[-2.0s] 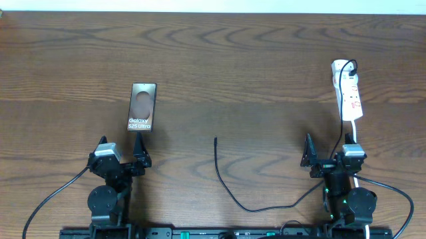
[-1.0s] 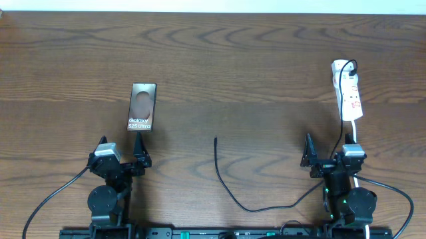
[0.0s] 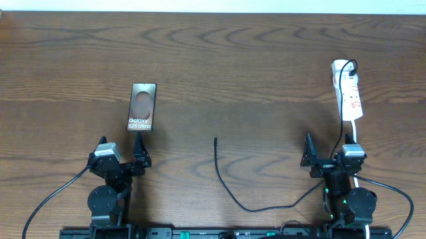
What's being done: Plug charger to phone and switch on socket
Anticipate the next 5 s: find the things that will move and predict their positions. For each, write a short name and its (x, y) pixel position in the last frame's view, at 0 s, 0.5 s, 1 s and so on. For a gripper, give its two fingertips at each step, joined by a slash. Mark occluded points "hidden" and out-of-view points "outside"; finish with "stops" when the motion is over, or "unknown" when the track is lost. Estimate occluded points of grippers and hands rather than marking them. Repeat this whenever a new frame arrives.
robot's left gripper: (108, 138)/(139, 134) (106, 138)/(137, 134) (105, 138)/(137, 133) (101, 133)/(134, 129) (97, 80)/(133, 78) (113, 82)/(144, 81) (117, 88)/(149, 87) (117, 95)/(149, 94) (121, 102)/(152, 101) (125, 108)/(155, 107) (124, 100)/(153, 99)

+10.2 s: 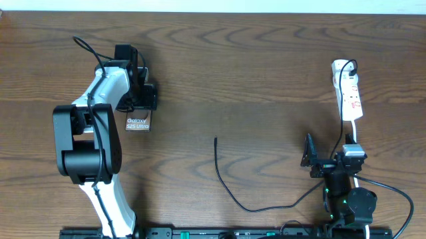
Galaxy S25 Ultra phone: (140, 107) (140, 107) (140, 107) (140, 107) (140, 107) (140, 107) (140, 101) (140, 92) (140, 83) (138, 72) (133, 65)
robot's left gripper: (130, 105)/(153, 106) (130, 105)/(152, 106) (131, 105)/(152, 106) (131, 105)/(152, 106) (131, 105)/(152, 106) (131, 105)/(152, 106) (131, 105)/(152, 106) (124, 88)/(146, 89) (126, 82)/(149, 78) (145, 81)/(158, 65) (132, 74)/(126, 48)

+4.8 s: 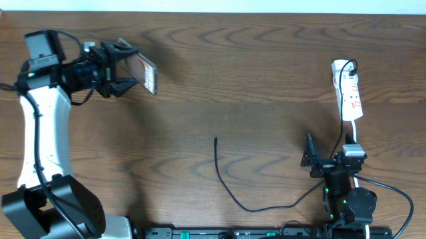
Galaxy S25 Ultra phone: (136, 66) (128, 63) (128, 62) (129, 65) (131, 67) (140, 75) (149, 82) (151, 85) (158, 90) (162, 92) (165, 94)
robot's left gripper: (137, 75)/(137, 51) (130, 73)/(122, 46) (131, 73)/(122, 46) (131, 73)/(122, 46) (131, 73)/(122, 46) (141, 86)/(139, 60) (145, 91)/(147, 66) (139, 94)/(141, 69) (154, 100)/(156, 76) (154, 102)/(156, 79) (157, 102)/(159, 79)
robot's right gripper: (309, 135)/(345, 135) (309, 135)/(345, 135) (309, 135)/(345, 135) (309, 135)/(345, 135) (309, 135)/(345, 135) (311, 130)/(347, 128) (304, 102)/(335, 96) (239, 51)/(247, 44) (188, 77)/(193, 82) (172, 84)/(179, 92) (163, 90)/(173, 101)

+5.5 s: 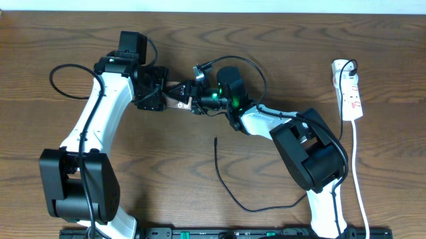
Galaxy S25 Ultra phone: (168, 95) (168, 97) (168, 97) (167, 97) (166, 98) (166, 98) (165, 98) (166, 98) (169, 100) (194, 81) (204, 59)
robot's left gripper: (163, 104)/(167, 81) (163, 106)/(167, 83) (163, 106)/(167, 83) (162, 106)/(166, 83) (161, 106)/(166, 83) (161, 106)/(166, 84) (161, 106)/(166, 84) (161, 106)/(166, 84) (163, 108)/(171, 81) (164, 90)/(178, 67) (151, 69)/(163, 46)
robot's right gripper: (166, 93)/(173, 101) (167, 95)/(173, 99) (167, 95)/(173, 98) (166, 97)/(170, 100) (166, 99)/(169, 100) (167, 99)/(168, 100) (167, 100)/(167, 100) (167, 100)/(167, 100) (171, 101)/(171, 102) (201, 80)/(201, 81) (208, 60)/(208, 60)

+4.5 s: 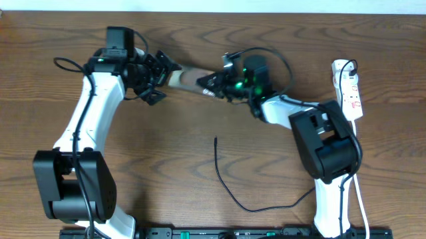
Galaxy S25 Ultra phone: (194, 81) (204, 59) (176, 55) (170, 54) (167, 56) stops
robot's left gripper: (164, 90)/(178, 67) (151, 69)/(163, 46) (150, 59)/(157, 32) (154, 55)/(160, 28) (155, 51)/(162, 29) (155, 51)/(162, 30) (157, 51)/(164, 33) (158, 49)/(163, 33) (158, 45)/(162, 36) stops
robot's right gripper: (201, 80)/(201, 81) (208, 60)/(208, 60) (184, 59)/(184, 60) (176, 57)/(176, 58) (170, 61)/(170, 61) stops

